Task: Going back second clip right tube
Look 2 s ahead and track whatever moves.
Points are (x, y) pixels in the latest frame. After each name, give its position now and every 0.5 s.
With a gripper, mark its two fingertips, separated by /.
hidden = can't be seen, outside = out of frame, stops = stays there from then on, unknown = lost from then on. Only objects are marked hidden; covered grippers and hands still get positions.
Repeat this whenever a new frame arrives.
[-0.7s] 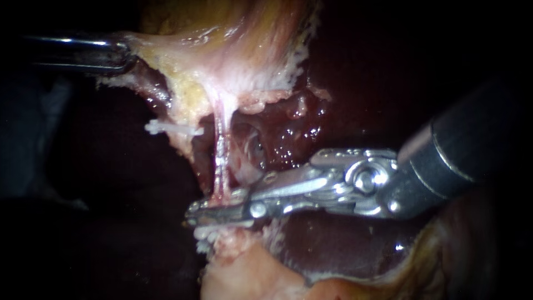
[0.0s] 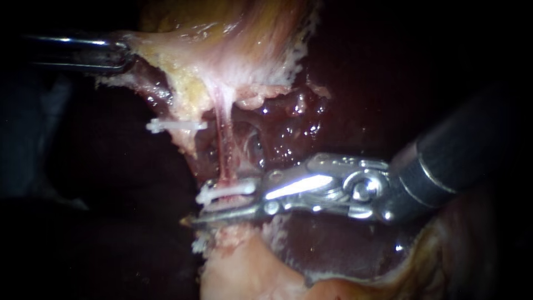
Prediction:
white surgical clip: (226, 192) (228, 188) (228, 189) (237, 190) (244, 190)
yellowish gallbladder: (222, 44) (222, 44) (222, 44) (232, 47) (242, 50)
left gripper: (135, 50)/(132, 65) (135, 50)/(132, 65) (135, 50)/(132, 65) (152, 59)/(148, 74) (173, 73)/(170, 88)
right gripper: (205, 184)/(190, 223) (239, 167)/(227, 215) (306, 145)/(301, 197) (314, 146)/(311, 198) (314, 146)/(311, 198)

